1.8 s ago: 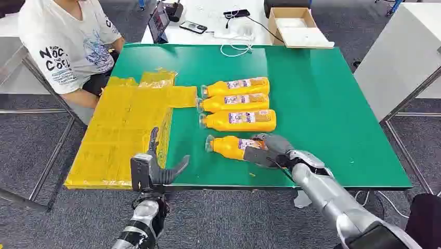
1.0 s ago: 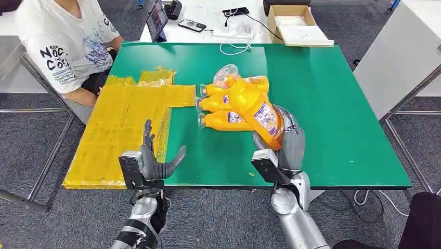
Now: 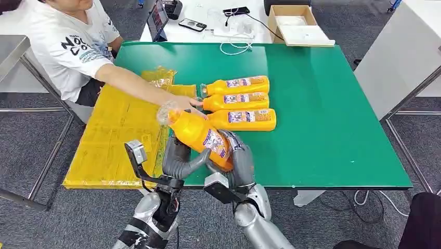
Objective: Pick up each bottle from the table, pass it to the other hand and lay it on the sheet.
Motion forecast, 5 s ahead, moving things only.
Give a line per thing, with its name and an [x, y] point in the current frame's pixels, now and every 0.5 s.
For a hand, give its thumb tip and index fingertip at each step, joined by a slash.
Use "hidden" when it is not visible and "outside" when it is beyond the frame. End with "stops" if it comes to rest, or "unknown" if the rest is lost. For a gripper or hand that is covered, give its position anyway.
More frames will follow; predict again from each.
orange detergent bottle: [200, 136] [190, 135] [181, 147] [181, 147] [185, 146] [163, 122] [133, 102] [122, 109] [119, 127] [118, 144] [123, 138]
orange detergent bottle: [239, 120] [251, 153] stops
left robot hand: [209, 150]/[185, 120] [214, 153]/[189, 128] [194, 146]/[172, 120] [194, 146]/[175, 126] [201, 147]/[185, 126] [184, 120]/[161, 107] [154, 97]/[125, 90] [141, 118]/[135, 92] [140, 137]/[140, 112] [139, 151]/[139, 129] [145, 148]/[144, 123]
right robot hand: [208, 162]/[220, 131] [203, 165]/[209, 128] [189, 171]/[195, 141] [188, 171]/[195, 142] [191, 170]/[200, 132] [193, 156]/[208, 112] [208, 142]/[217, 98] [233, 139]/[246, 89] [230, 140]/[260, 86] [208, 142]/[250, 90] [199, 146]/[239, 96]
human hand on the left: [202, 103]/[207, 117] [210, 138]/[214, 149] [204, 118]/[204, 133] [123, 50]/[129, 54] outside outside outside outside outside outside outside
human hand on the right: outside outside outside outside outside [437, 237]/[420, 235] [403, 228]/[386, 224] [378, 219]/[360, 213] [367, 222]/[351, 217] [365, 226]/[346, 221] [381, 229]/[358, 221]

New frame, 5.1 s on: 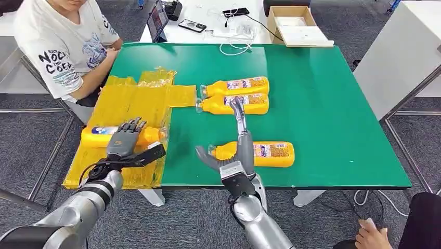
orange detergent bottle: [124, 137] [128, 138] [127, 144] [128, 134] [131, 94] [134, 72] stops
orange detergent bottle: [253, 153] [253, 153] [253, 153] [253, 153] [253, 152] [255, 150] [259, 147] [250, 124] [260, 106] [238, 122] [204, 122]
left robot hand: [146, 148]/[145, 122] [163, 142]/[156, 120] [135, 109]/[113, 91] [126, 112]/[85, 93] [135, 122]/[95, 98] [143, 129]/[105, 103] [150, 131]/[113, 104] [167, 135]/[135, 106] [190, 137]/[165, 105] [205, 149]/[192, 107] [220, 155]/[198, 122]
right robot hand: [198, 147]/[236, 98] [198, 147]/[236, 99] [194, 154]/[225, 107] [216, 152]/[233, 117] [234, 155]/[246, 123] [253, 160]/[260, 126] [262, 160]/[266, 131] [253, 144]/[264, 115] [261, 133]/[283, 102] [243, 147]/[262, 116] [212, 151]/[227, 115]
human hand on the left: outside outside outside [92, 41]/[101, 41] [104, 55]/[107, 61] [103, 62]/[103, 69] outside outside outside outside outside
human hand on the right: [385, 229]/[360, 221] [416, 227]/[383, 211] [423, 232]/[401, 226] [422, 238]/[402, 232] [419, 238]/[398, 232] [419, 238]/[402, 234] [421, 237]/[410, 233] outside outside outside outside

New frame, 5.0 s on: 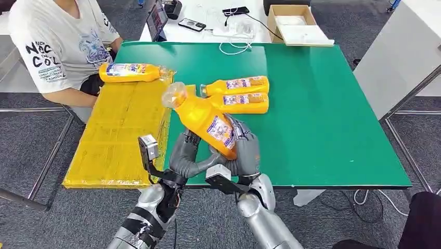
orange detergent bottle: [204, 122] [197, 131] [190, 141] [192, 141] [195, 140] [157, 126] [118, 113] [120, 123] [122, 132] [124, 141] [126, 143]
orange detergent bottle: [234, 103] [234, 103] [234, 103] [238, 116] [243, 133] [247, 143] [252, 153] stops
left robot hand: [220, 155]/[198, 122] [212, 151]/[198, 120] [205, 146]/[197, 118] [207, 144]/[199, 119] [212, 142]/[201, 120] [174, 134]/[168, 106] [135, 125]/[134, 93] [139, 133]/[137, 104] [142, 141]/[140, 114] [146, 147]/[143, 123] [155, 144]/[148, 122]
right robot hand: [212, 151]/[227, 115] [204, 159]/[217, 123] [197, 166]/[206, 132] [197, 166]/[207, 128] [200, 165]/[210, 122] [215, 156]/[228, 110] [230, 147]/[246, 98] [235, 145]/[249, 97] [240, 144]/[253, 95] [243, 143]/[256, 95] [243, 143]/[256, 97]
human hand on the left: outside outside [131, 40]/[130, 47] [165, 77]/[164, 86] [207, 124]/[208, 134] [208, 113]/[210, 123] [209, 103]/[212, 113] [160, 70]/[163, 73] [112, 36]/[114, 32] [73, 10]/[74, 0] outside
human hand on the right: outside outside outside outside outside outside [379, 234]/[359, 225] [381, 234]/[359, 224] [383, 234]/[358, 224] [389, 235]/[362, 223] [412, 239]/[385, 222]

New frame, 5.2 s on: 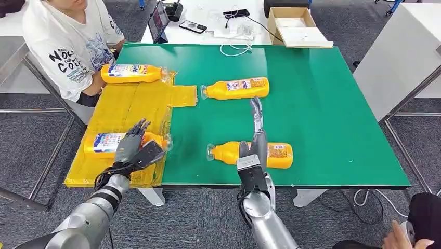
orange detergent bottle: [127, 144] [125, 145] [125, 145] [126, 138] [128, 119] [132, 96] [132, 91] stops
orange detergent bottle: [252, 153] [252, 153] [252, 153] [252, 153] [252, 152] [252, 149] [250, 144] [247, 139] [238, 137] [236, 132] [240, 103]
left robot hand: [158, 143]/[150, 122] [164, 135]/[157, 112] [149, 125]/[134, 104] [130, 114]/[92, 93] [140, 120]/[95, 93] [149, 123]/[108, 93] [156, 125]/[117, 94] [163, 126]/[125, 95] [164, 127]/[126, 97] [165, 130]/[128, 100] [166, 136]/[130, 108]
right robot hand: [243, 142]/[256, 98] [245, 141]/[258, 100] [233, 144]/[249, 105] [228, 151]/[245, 115] [252, 159]/[263, 122] [260, 163]/[267, 127] [261, 165]/[268, 130] [259, 165]/[267, 133] [250, 164]/[263, 139] [246, 161]/[260, 135] [251, 145]/[270, 111]
human hand on the left: outside outside outside [107, 99]/[102, 110] [109, 104]/[99, 117] [103, 82]/[100, 92] outside outside outside outside outside
human hand on the right: [422, 241]/[394, 221] [422, 239]/[408, 237] [429, 241]/[415, 243] outside outside [434, 241]/[422, 239] [431, 240]/[417, 238] [427, 240]/[412, 236] [424, 241]/[410, 237] [423, 244]/[409, 243] [427, 246]/[412, 245]

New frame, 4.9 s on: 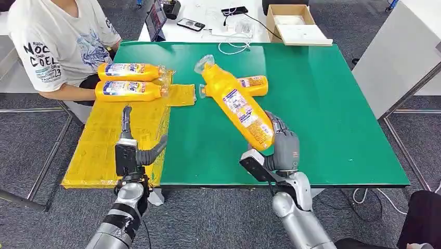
orange detergent bottle: [238, 105] [248, 94] [227, 113] [205, 134] [191, 141] [181, 145] [181, 146] [176, 142] [153, 123] [131, 105] [131, 114]
left robot hand: [165, 136]/[130, 107] [169, 136]/[134, 111] [185, 143]/[172, 110] [185, 147]/[178, 113] [191, 147]/[185, 109] [190, 150]/[186, 114] [191, 150]/[187, 117] [187, 145]/[183, 123] [171, 126]/[155, 110] [154, 107]/[127, 98] [143, 123]/[134, 101]
right robot hand: [250, 146]/[267, 112] [255, 140]/[282, 106] [239, 156]/[260, 122] [223, 173]/[236, 138] [213, 178]/[223, 141] [203, 184]/[212, 146] [202, 184]/[211, 148] [202, 182]/[212, 146] [210, 172]/[224, 134] [217, 161]/[236, 122] [240, 152]/[257, 104]
human hand on the right: [427, 246]/[412, 245] outside outside outside outside outside outside outside outside [407, 226]/[389, 224] [382, 219]/[364, 214]

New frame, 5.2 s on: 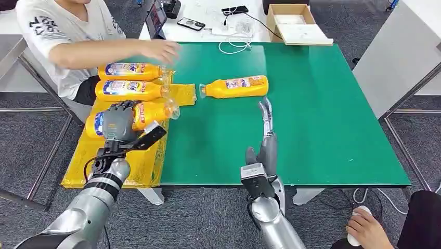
orange detergent bottle: [131, 118] [133, 140] [134, 141] [136, 143] [137, 144] [136, 140] [135, 133] [133, 122] [131, 105] stops
orange detergent bottle: [236, 87] [251, 111] [248, 151] [245, 156] [245, 156] [246, 156] [248, 156] [247, 156] [240, 156] [233, 154] [233, 154]
left robot hand: [138, 129]/[136, 102] [143, 147]/[143, 125] [151, 145]/[147, 123] [160, 146]/[153, 121] [151, 131]/[131, 106] [137, 119]/[105, 93] [127, 118]/[89, 88] [127, 117]/[88, 86] [143, 118]/[107, 87] [150, 122]/[115, 92] [156, 127]/[123, 96]
right robot hand: [249, 148]/[266, 97] [249, 148]/[263, 95] [241, 149]/[252, 99] [235, 148]/[243, 101] [222, 150]/[233, 109] [231, 159]/[240, 121] [260, 172]/[261, 134] [278, 177]/[274, 140] [279, 173]/[276, 136] [264, 177]/[263, 139] [277, 169]/[278, 129]
human hand on the left: [176, 45]/[179, 54] [238, 107]/[225, 121] [232, 145]/[219, 162] [163, 80]/[163, 92] [89, 13]/[95, 16] [82, 33]/[84, 34] [104, 84]/[99, 90] [113, 110]/[106, 120] [103, 95]/[98, 110] [106, 92]/[103, 103] [98, 89]/[95, 99]
human hand on the right: [372, 217]/[354, 210] [365, 222]/[347, 217] [377, 227]/[354, 223] [383, 223]/[360, 217] [403, 227]/[384, 219] [417, 233]/[400, 226] [418, 233]/[400, 228] [419, 234]/[400, 229] outside [419, 235]/[397, 231] [413, 234]/[400, 230]

